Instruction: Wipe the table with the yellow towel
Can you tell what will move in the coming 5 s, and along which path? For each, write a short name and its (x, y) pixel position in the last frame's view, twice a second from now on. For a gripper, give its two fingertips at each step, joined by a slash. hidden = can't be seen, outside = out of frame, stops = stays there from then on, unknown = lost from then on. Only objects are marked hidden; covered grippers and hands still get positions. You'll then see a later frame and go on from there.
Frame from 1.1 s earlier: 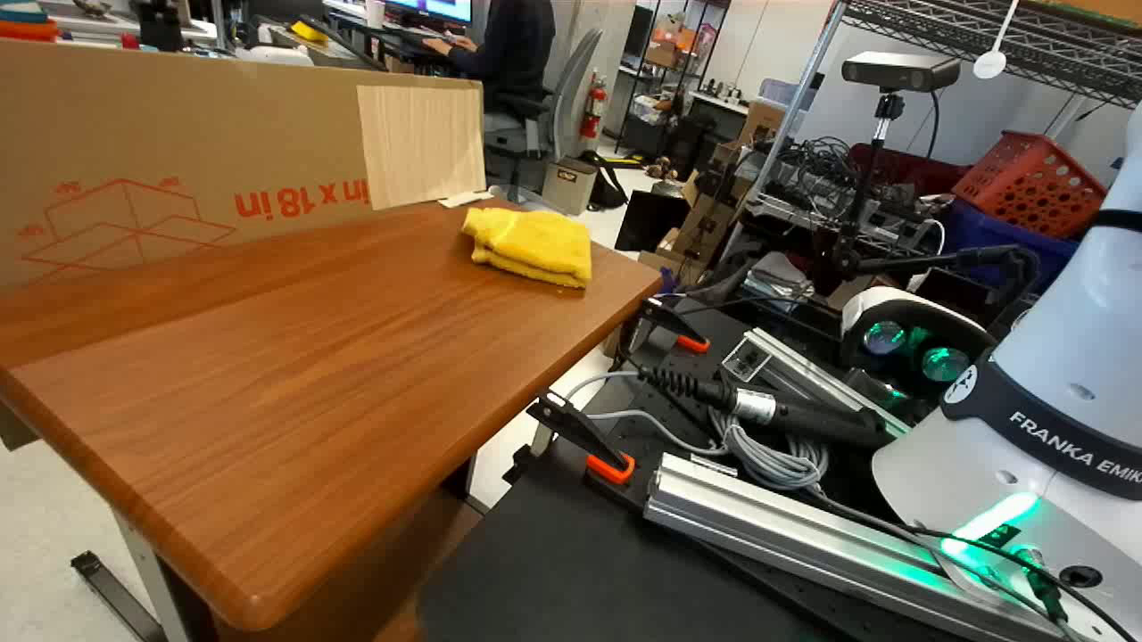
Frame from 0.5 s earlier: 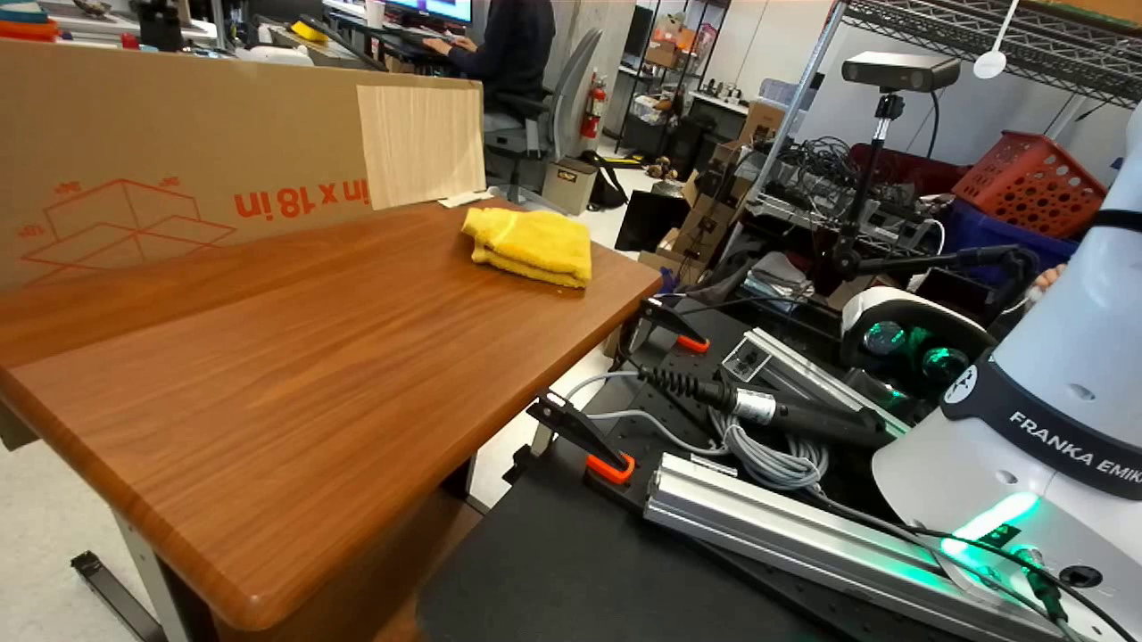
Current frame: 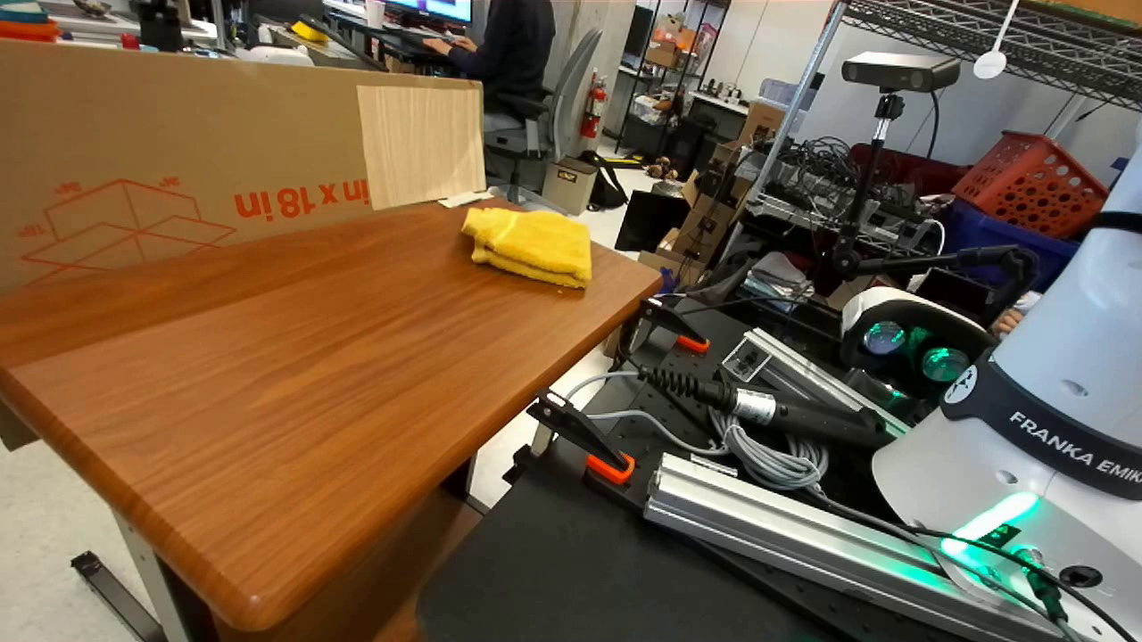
yellow towel: (530, 246) (530, 246) (530, 246) (530, 246) (530, 246) (527, 243) (520, 237) (513, 245) (507, 269) (501, 293) (492, 304)
gripper: outside (673, 75)/(630, 69) (626, 143)/(574, 139) (628, 182)/(576, 184) (624, 179)/(571, 181) (541, 233)/(482, 224) (516, 251)/(459, 237) (513, 260)/(458, 252) (508, 284)/(457, 298) (515, 320)/(472, 360) (510, 316)/(469, 366)

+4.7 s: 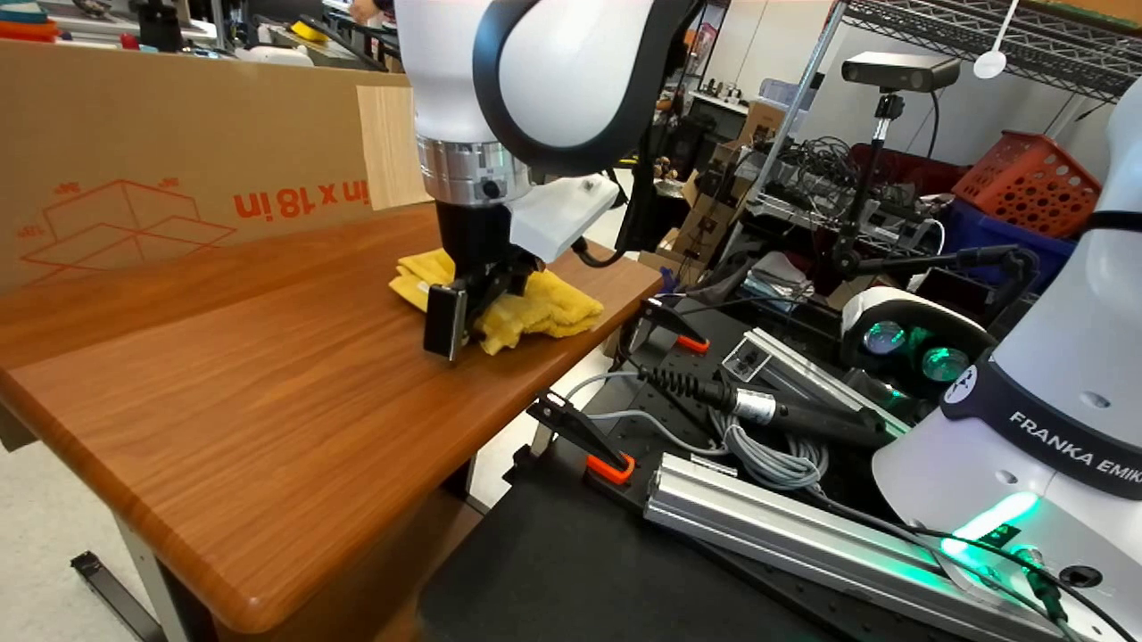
yellow towel: (498, 298) (485, 311) (448, 353) (358, 345) (307, 320) (319, 272) (389, 255) (458, 239) (511, 244) (537, 253) (537, 253)
gripper: (512, 319)/(471, 364) (503, 324)/(462, 378) (474, 368)/(426, 437) (388, 382)/(305, 452) (296, 307)/(177, 341) (344, 282)/(248, 295) (431, 260)/(355, 260) (486, 248)/(421, 244) (511, 251)/(445, 249) (561, 224)/(496, 224) (557, 219)/(492, 215)

